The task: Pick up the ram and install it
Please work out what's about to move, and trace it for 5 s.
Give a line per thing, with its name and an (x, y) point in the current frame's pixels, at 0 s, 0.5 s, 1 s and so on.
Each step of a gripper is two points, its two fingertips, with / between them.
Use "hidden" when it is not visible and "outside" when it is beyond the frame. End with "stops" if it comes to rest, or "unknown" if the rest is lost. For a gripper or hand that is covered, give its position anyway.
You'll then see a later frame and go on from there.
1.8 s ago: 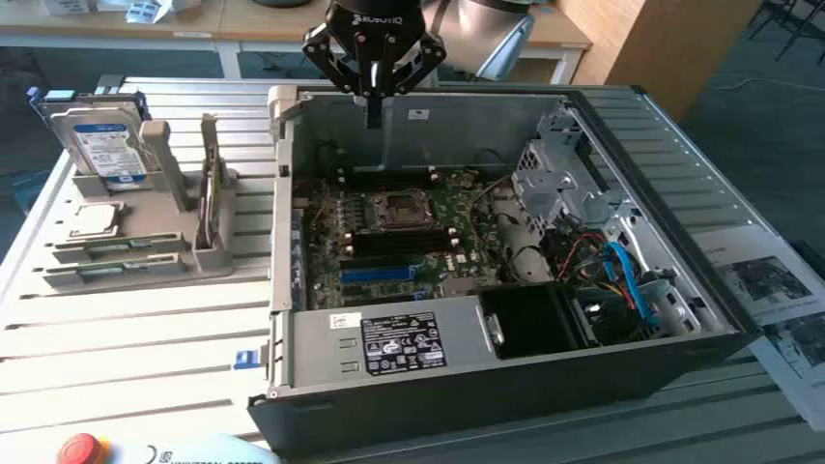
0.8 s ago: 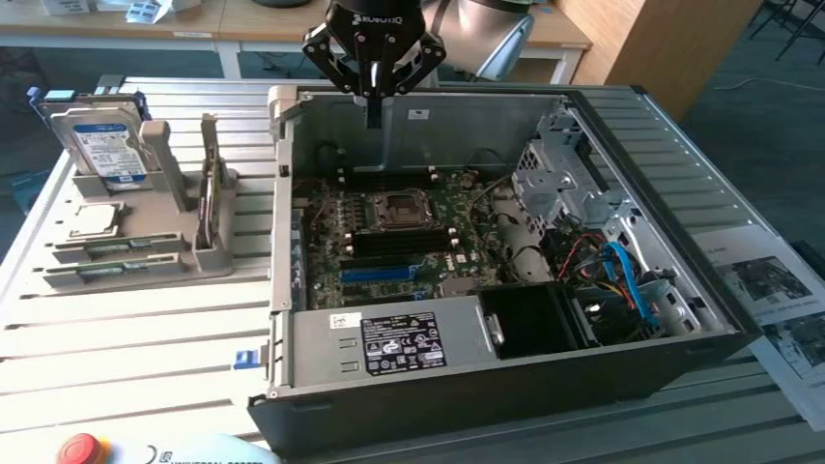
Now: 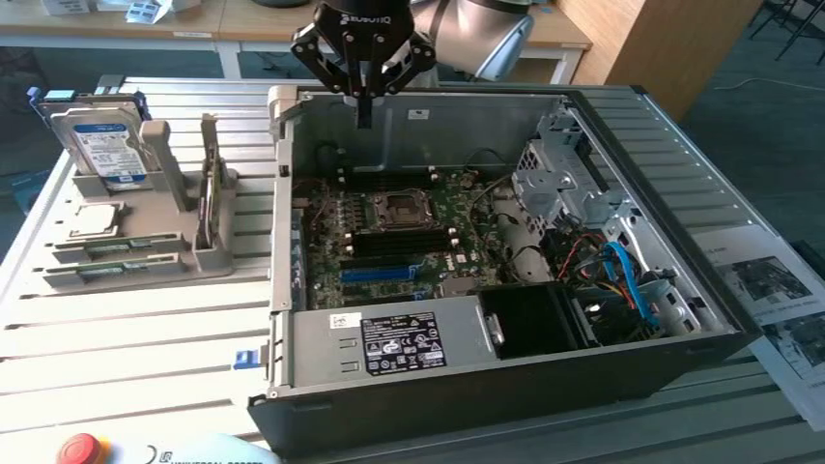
gripper: (363, 125)/(363, 125) (348, 125)/(348, 125) (330, 126)/(330, 126) (309, 127)/(309, 127) (290, 127)/(290, 127) (269, 128)/(268, 128) (246, 129)/(246, 129) (224, 131)/(224, 131) (201, 132)/(201, 132) (177, 133)/(177, 133) (154, 134)/(154, 134)

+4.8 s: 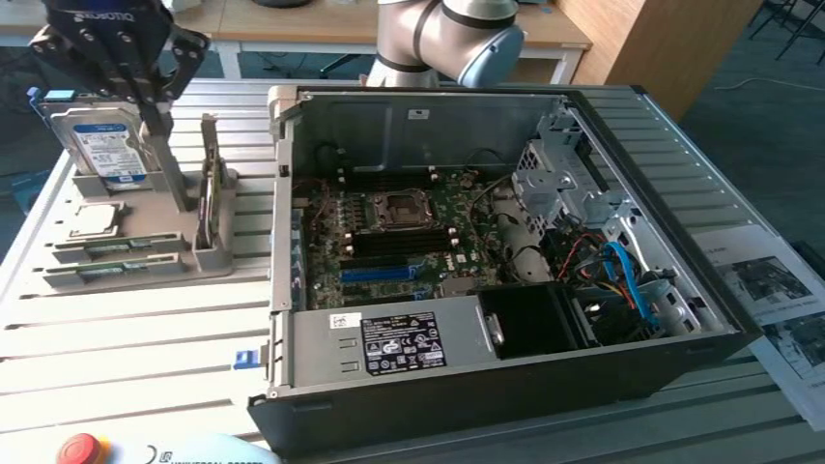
gripper: (164, 134)/(163, 134) (141, 135)/(140, 135) (117, 136)/(117, 136) (93, 138)/(93, 138) (71, 139)/(70, 139) (64, 139)/(63, 139) (64, 139)/(64, 139) (69, 130)/(69, 130) (72, 122)/(71, 122) stops

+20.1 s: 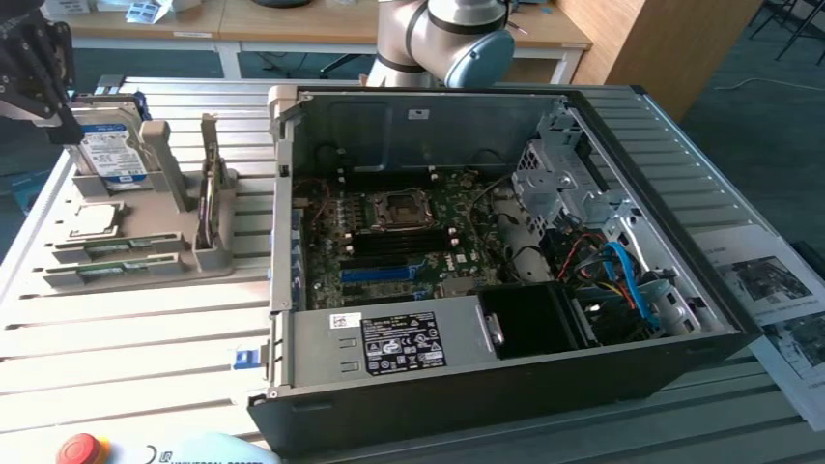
gripper: (73, 144)/(73, 144) (77, 151)/(77, 151) (80, 156)/(79, 156) (80, 156)/(80, 156) (80, 156)/(80, 157) (83, 152)/(77, 161) (83, 152)/(77, 161) (84, 150)/(76, 163) (84, 150)/(76, 163) (85, 151)/(77, 165) (88, 156)/(80, 169)

